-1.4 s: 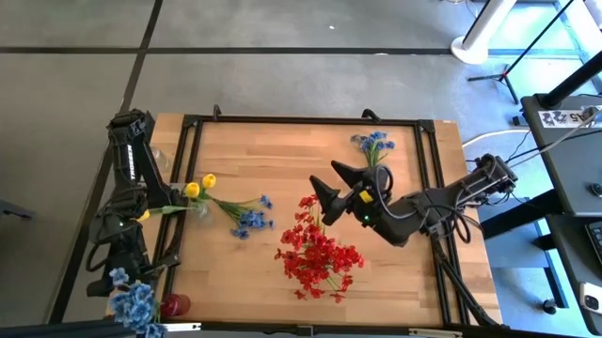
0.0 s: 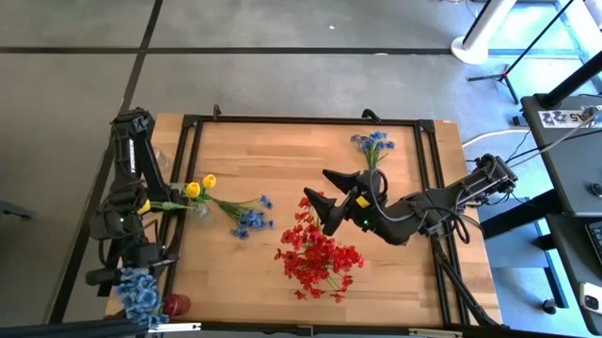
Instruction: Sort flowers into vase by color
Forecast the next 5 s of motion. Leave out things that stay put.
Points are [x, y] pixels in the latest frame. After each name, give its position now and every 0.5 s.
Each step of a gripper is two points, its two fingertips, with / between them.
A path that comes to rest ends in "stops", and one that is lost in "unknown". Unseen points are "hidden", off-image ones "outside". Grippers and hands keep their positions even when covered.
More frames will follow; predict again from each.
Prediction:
robot's left gripper: [152, 303]/[136, 309] [154, 295]/[140, 303] [143, 294]/[131, 302] [119, 291]/[112, 300] [118, 271]/[113, 279] [166, 216]/[152, 224] [188, 146]/[184, 157] [259, 146]/[262, 158] [275, 134]/[279, 144] [268, 161]/[268, 173] [250, 190]/[249, 201]
robot's right gripper: [305, 188]/[323, 172] [304, 194]/[322, 176] [305, 199]/[323, 181] [304, 204]/[321, 185] [303, 211]/[319, 190] [302, 190]/[320, 170] [311, 154]/[330, 132] [317, 136]/[333, 110] [335, 155]/[347, 126] [338, 160]/[353, 134] [340, 157]/[356, 133]

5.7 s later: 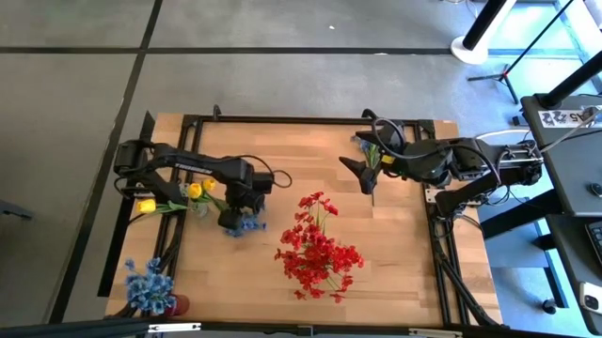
blue flower bunch: [235, 214] [235, 214] [240, 209] [277, 194] [269, 161] [226, 221] [196, 304] [165, 328] [155, 325] [153, 319] [154, 315]
robot's left gripper: [240, 208]/[236, 220] [237, 205]/[232, 217] [237, 209]/[234, 216] [269, 194]/[269, 195] [278, 162]/[278, 163] [223, 230]/[222, 231] [189, 315]/[189, 316] [161, 335]/[161, 336] outside [149, 331]/[148, 331] [146, 324]/[145, 325]
robot's right gripper: [340, 157]/[356, 135] [339, 155]/[357, 133] [339, 155]/[357, 135] [339, 155]/[357, 135] [341, 157]/[359, 135] [341, 157]/[359, 135] [341, 153]/[359, 136] [333, 153]/[353, 142] [325, 161]/[345, 150] [327, 160]/[347, 149] [328, 157]/[349, 147]

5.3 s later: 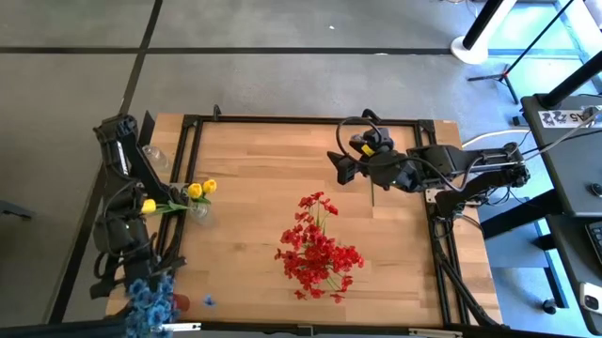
blue flower bunch: [152, 295] [145, 297] [143, 299] [138, 301] stops
blue flower bunch: [155, 313] [153, 308] [154, 301] [153, 289] [148, 278] [150, 278] [166, 274] [172, 274] [175, 275] stops
yellow tulips: [182, 198] [182, 198] [185, 197] [190, 193] stops
clear glass vase: [199, 212] [200, 212] [200, 211] [211, 208] stops
robot's left gripper: [151, 315]/[150, 316] [148, 312]/[147, 312] [153, 307]/[153, 307] [149, 299]/[146, 300] [143, 289]/[132, 292] [150, 293]/[140, 296] [161, 282]/[151, 287] [150, 272]/[140, 278] [145, 258]/[135, 264] [180, 269]/[173, 278] [211, 258]/[198, 275]
robot's right gripper: [328, 152]/[349, 143] [325, 153]/[346, 145] [324, 156]/[345, 147] [325, 156]/[346, 148] [324, 158]/[345, 149] [324, 160]/[344, 151] [325, 161]/[346, 151] [326, 162]/[348, 151] stops

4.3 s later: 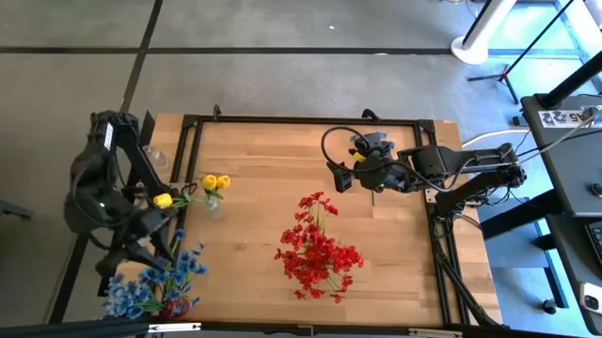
blue flower bunch: [177, 276] [177, 277] [177, 278] [177, 278] [173, 280] [169, 286] [177, 297] [179, 301] [180, 302] [180, 314] [178, 315]
robot's left gripper: [171, 262]/[164, 270] [198, 266]/[189, 279] [192, 265]/[179, 282] [175, 265]/[170, 283] [155, 278]/[153, 285] [149, 295]/[149, 295] [147, 295]/[147, 295] [146, 292]/[146, 298] [165, 284]/[165, 299] [174, 292]/[173, 308] [181, 297]/[179, 305]

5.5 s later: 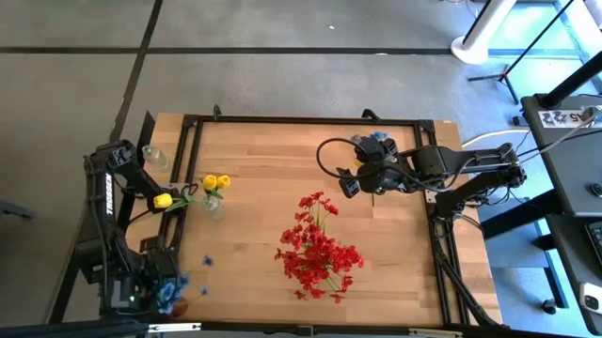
blue flower bunch: [169, 295] [169, 303] [166, 309] [164, 311] [162, 308] stops
blue flower bunch: [373, 160] [373, 160] [373, 160] [373, 160] [373, 160] [373, 160] [370, 159] [364, 158] [350, 158] [336, 158] [323, 158]
robot's left gripper: [167, 283]/[167, 283] [170, 294]/[170, 294] [163, 292]/[162, 298] [143, 293]/[139, 305] [186, 239]/[182, 247] [201, 171]/[203, 178] [241, 172]/[245, 180] [241, 188]/[241, 198] [245, 198]/[243, 210] [280, 166]/[282, 182] [314, 155]/[319, 170]
robot's right gripper: [337, 168]/[358, 152] [338, 168]/[359, 151] [338, 168]/[359, 151] [338, 168]/[359, 151] [357, 150]/[382, 143] [365, 145]/[380, 147] [363, 154]/[375, 155] [360, 147]/[361, 148] [317, 145]/[318, 145] [313, 162]/[313, 162] [321, 166]/[320, 166]

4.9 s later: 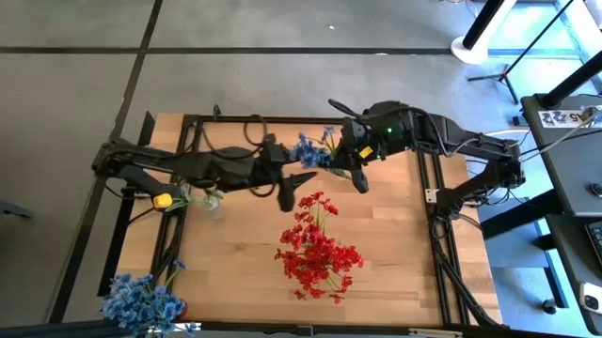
blue flower bunch: [161, 306] [161, 306] [161, 306] [161, 306] [161, 306] [161, 306] [161, 306] [159, 304] [156, 302] [156, 298] [156, 293]
blue flower bunch: [325, 158] [318, 157] [312, 157] [289, 165] [198, 221] [166, 292] [163, 309] [175, 287] [176, 284] [174, 289] [173, 289]
robot's left gripper: [310, 157]/[315, 173] [321, 149]/[326, 163] [322, 156]/[324, 161] [294, 161]/[294, 161] [177, 213]/[177, 214] [163, 301]/[162, 301] [153, 335]/[153, 335] [176, 286]/[176, 286] [180, 281]/[180, 281] [168, 288]/[168, 288] [172, 296]/[172, 297]
robot's right gripper: [320, 166]/[320, 165] [320, 169]/[320, 169] [317, 167]/[317, 165] [327, 166]/[325, 147] [346, 142]/[350, 126] [322, 173]/[329, 157] [318, 175]/[326, 159] [320, 176]/[328, 161] stops

